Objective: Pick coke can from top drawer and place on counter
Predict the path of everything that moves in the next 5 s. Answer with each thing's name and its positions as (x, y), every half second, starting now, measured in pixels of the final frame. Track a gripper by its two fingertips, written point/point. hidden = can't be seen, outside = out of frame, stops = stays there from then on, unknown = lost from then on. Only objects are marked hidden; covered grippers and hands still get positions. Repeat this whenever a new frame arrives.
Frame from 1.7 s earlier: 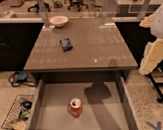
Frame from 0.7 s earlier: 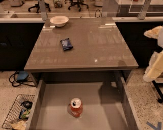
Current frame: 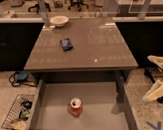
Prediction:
robot gripper: (148, 57)/(143, 99) (141, 66)/(137, 106) (138, 69)/(134, 109) (134, 72)/(129, 111) (123, 76)/(118, 113) (113, 80)/(108, 116) (105, 83)/(99, 118) (98, 86)/(91, 119) (92, 88)/(85, 121) (86, 90)/(80, 121) (81, 91)/(75, 122)

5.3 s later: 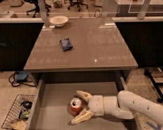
red coke can: (76, 108) (76, 108) (76, 108) (75, 108) (77, 106) (80, 100) (83, 90) (83, 68) (83, 48) (86, 36) (94, 32)
robot gripper: (77, 92)/(72, 122) (74, 97)/(71, 113) (73, 98)/(70, 112) (72, 98)/(70, 112) (74, 95)/(72, 110) (77, 88)/(74, 104) (79, 77)/(76, 94) (79, 54)/(74, 70) (80, 34)/(73, 49) (83, 21)/(75, 35) (92, 18)/(84, 31)

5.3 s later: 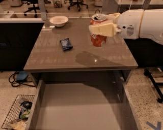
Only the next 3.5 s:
red coke can: (99, 30) (104, 32) (108, 33) (110, 34) (105, 35) (101, 36) stops
robot gripper: (98, 17)/(90, 28) (103, 20)/(96, 29) (108, 23)/(101, 30) (109, 25)/(104, 31) (103, 27)/(99, 32) (99, 28)/(95, 33) (98, 28)/(94, 33) (98, 28)/(93, 34)

